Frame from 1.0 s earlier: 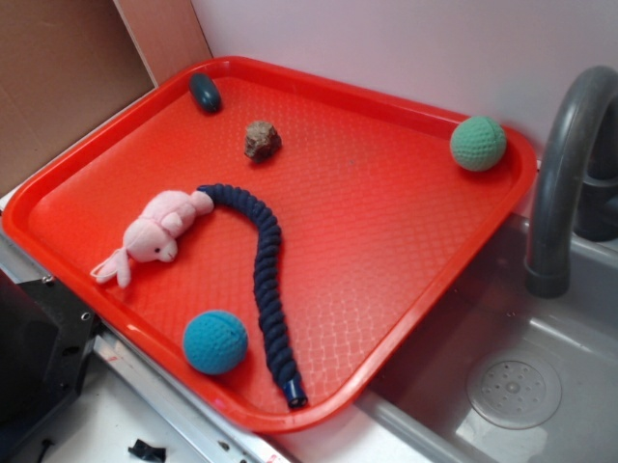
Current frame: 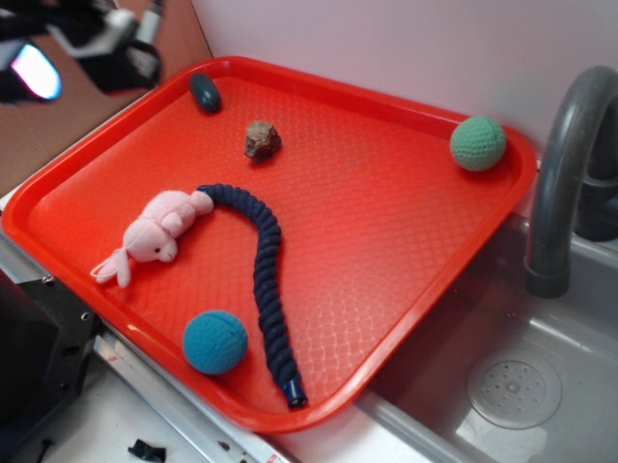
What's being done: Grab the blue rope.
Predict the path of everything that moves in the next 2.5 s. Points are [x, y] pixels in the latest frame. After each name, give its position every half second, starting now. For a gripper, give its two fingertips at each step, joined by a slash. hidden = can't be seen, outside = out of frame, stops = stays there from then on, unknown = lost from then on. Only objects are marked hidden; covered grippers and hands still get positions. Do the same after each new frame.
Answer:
dark blue rope: [266, 273] [266, 273] [266, 273] [271, 274] [251, 240] [184, 153]
blue crocheted ball: [215, 341] [215, 341] [215, 341] [215, 341] [202, 332] [169, 307]
robot's right gripper: [55, 89]/[135, 76] [170, 178]/[251, 161] [236, 246]/[313, 240] [273, 260]/[335, 259] [273, 259]/[308, 261] [222, 122]/[247, 128]

